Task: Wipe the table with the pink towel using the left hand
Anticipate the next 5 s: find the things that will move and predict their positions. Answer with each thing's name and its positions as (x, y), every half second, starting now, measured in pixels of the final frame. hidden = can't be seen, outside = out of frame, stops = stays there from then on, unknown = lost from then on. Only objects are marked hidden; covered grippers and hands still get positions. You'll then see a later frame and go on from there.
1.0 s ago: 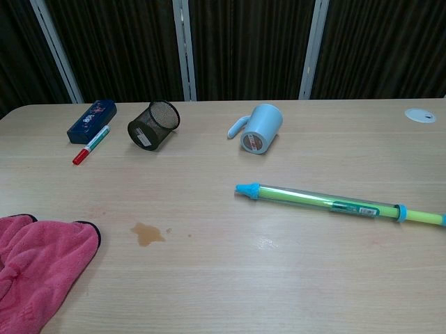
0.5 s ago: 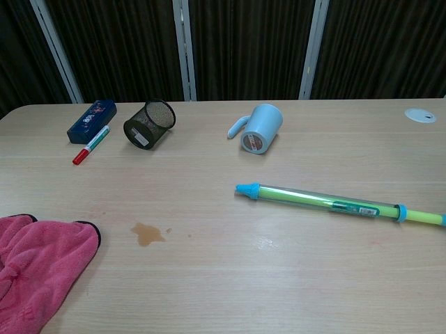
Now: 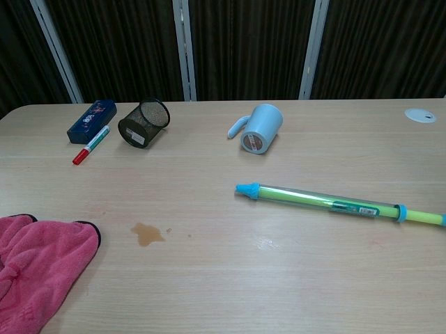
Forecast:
pink towel: (31, 271) (31, 271) (31, 271) (31, 271) (26, 269) (22, 262) (26, 259) (48, 249) (112, 213) (161, 224) (141, 223)
black mesh pen holder: (144, 123) (139, 122) (134, 121) (129, 120) (129, 120) (132, 121) (137, 122) (141, 122) (145, 123) (149, 124) (151, 125)
robot's left hand: outside outside (10, 263) (27, 282) outside outside outside (13, 228) (85, 178) (160, 192) (136, 209)

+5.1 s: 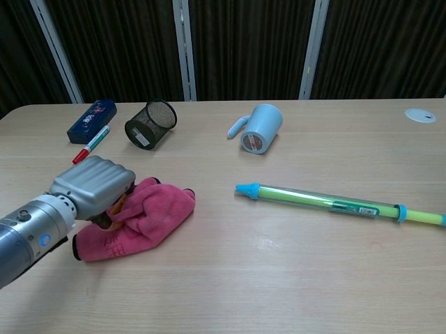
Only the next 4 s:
pink towel: (134, 222) (73, 201) (43, 179) (79, 202) (138, 221) (117, 208) (85, 174) (78, 134) (68, 183)
black mesh pen holder: (151, 125) (149, 124) (146, 123) (142, 122) (140, 122) (137, 122) (134, 121) (130, 120) (128, 120)
robot's left hand: (124, 203) (38, 172) outside (63, 178) (152, 208) (117, 187) (53, 138) (42, 88) (32, 99)

